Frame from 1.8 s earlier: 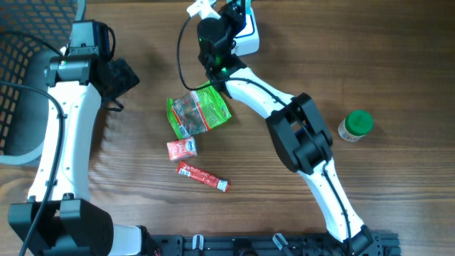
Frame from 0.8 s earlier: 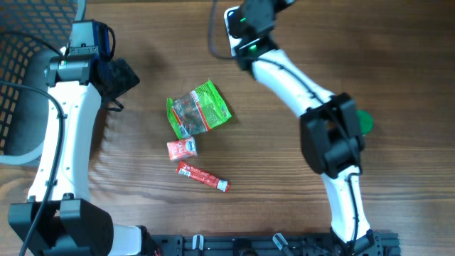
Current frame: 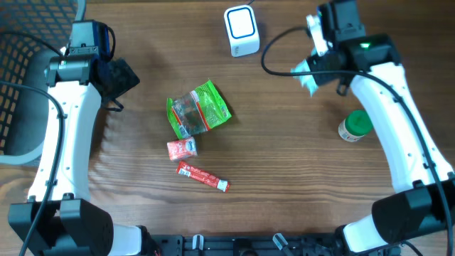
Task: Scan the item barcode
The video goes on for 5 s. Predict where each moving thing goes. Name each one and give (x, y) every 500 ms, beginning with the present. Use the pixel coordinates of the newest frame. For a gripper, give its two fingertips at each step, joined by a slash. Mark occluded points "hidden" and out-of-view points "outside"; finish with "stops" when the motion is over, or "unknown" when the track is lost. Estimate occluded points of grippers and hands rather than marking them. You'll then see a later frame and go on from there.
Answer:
light teal packet: (308, 74) (309, 105) (310, 119) (318, 118) (322, 115) stops
red stick sachet: (203, 176) (203, 176) (203, 176) (203, 176) (203, 176) (203, 176) (221, 162) (239, 127) (239, 64) (244, 17) (254, 22)
robot's right gripper: (326, 68)/(328, 67) (305, 111)/(333, 100) (284, 102)/(289, 102) (312, 110)/(316, 111) (231, 149)/(243, 140) (215, 183)/(222, 171) (230, 182)/(231, 181) (261, 164)/(262, 163) (259, 70)/(260, 70) (266, 28)/(266, 27) (270, 25)/(270, 24)

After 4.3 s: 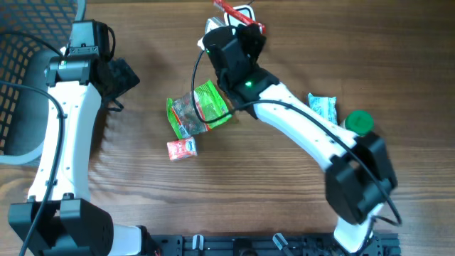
red stick sachet: (240, 15) (250, 20) (260, 25) (284, 54) (312, 90) (335, 118) (335, 118) (335, 118) (335, 118) (335, 118) hidden
green snack bag: (198, 110) (198, 110) (198, 110) (198, 110) (198, 110) (198, 110) (198, 110) (208, 110) (211, 113) (215, 116) (238, 117)
robot's left gripper: (92, 102)/(125, 81) (92, 102)/(125, 81) (93, 102)/(126, 81) (92, 102)/(125, 81) (92, 102)/(125, 81) (92, 102)/(125, 81) (156, 102)/(157, 102) (183, 115)/(183, 115) (196, 114)/(196, 114) (194, 114)/(194, 114) (148, 95)/(149, 94)
robot's right gripper: (255, 28)/(255, 28) (270, 35)/(270, 34) (277, 36)/(278, 36) (331, 115)/(331, 115) (283, 102)/(298, 102) (218, 102)/(236, 95) (228, 97)/(245, 92) (226, 106)/(244, 100) (222, 110)/(237, 107) (214, 121)/(214, 120) (252, 121)/(253, 121)

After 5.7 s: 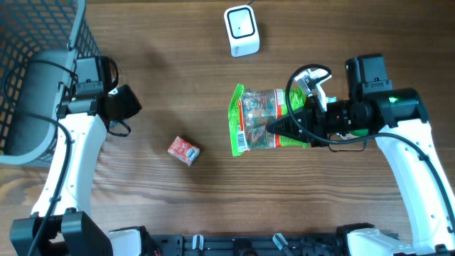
green snack bag: (269, 119) (283, 85) (296, 44) hidden (243, 13) hidden (302, 111) (305, 118) (307, 122) stops
small pink-red tissue pack: (184, 151) (184, 151) (184, 151) (184, 151) (184, 151) (184, 151) (184, 151) (184, 151) (184, 151) (184, 151) (192, 139)
robot's left gripper: (124, 109)/(132, 104) (112, 115)/(143, 98) (112, 115)/(143, 98) (112, 115)/(143, 98) (112, 115)/(143, 98) (113, 115)/(144, 98) (113, 115)/(144, 98) (114, 110)/(144, 93) (152, 155)/(172, 146) (173, 159)/(184, 151) (186, 152)/(186, 152)
robot's right gripper: (266, 127)/(266, 127) (279, 100)/(280, 100) (275, 33)/(276, 32) (247, 0)/outside (244, 11)/(244, 10) (305, 60)/(306, 60) (293, 125)/(302, 124) (306, 99)/(330, 95) (271, 101)/(289, 98) (270, 103)/(288, 100) (277, 102)/(291, 101)

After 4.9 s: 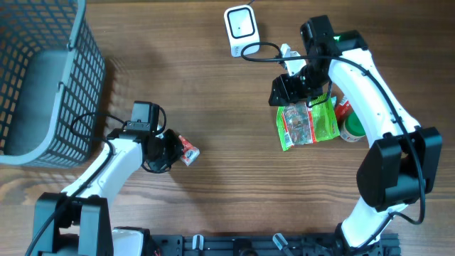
small pink-red tissue pack: (184, 151) (212, 121) (229, 118) (230, 111) hidden hidden hidden hidden (274, 154) stops
robot's left gripper: (182, 154)/(182, 154) (205, 120)/(205, 120) (220, 127)/(220, 127) (225, 99)/(225, 99) (218, 42)/(218, 42) (223, 19)/(223, 19) (230, 32)/(230, 32) (277, 116)/(277, 116) (245, 96)/(279, 103) (182, 69)/(217, 64) (182, 69)/(217, 64)
robot's right gripper: (271, 103)/(287, 100) (315, 89)/(329, 92) (330, 80)/(356, 88) (339, 45)/(368, 46) (339, 45)/(368, 46) (339, 45)/(368, 46) (339, 45)/(368, 46) (339, 45)/(368, 46) (339, 45)/(368, 46) (339, 45)/(368, 46) (346, 28)/(395, 9)

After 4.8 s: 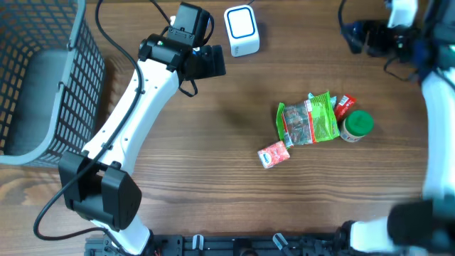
robot's left gripper: (182, 69)/(217, 64) (182, 69)/(217, 64) (182, 69)/(217, 64) (182, 69)/(217, 64) (182, 69)/(217, 64) (176, 59)/(214, 53) (54, 135)/(103, 117) (71, 188)/(107, 169) (92, 125)/(127, 126) (120, 139)/(149, 132) (115, 136)/(152, 134)
robot's right gripper: (342, 28)/(378, 22) (356, 117)/(428, 81) (337, 160)/(404, 141) (313, 135)/(351, 126) (312, 136)/(347, 130) stops

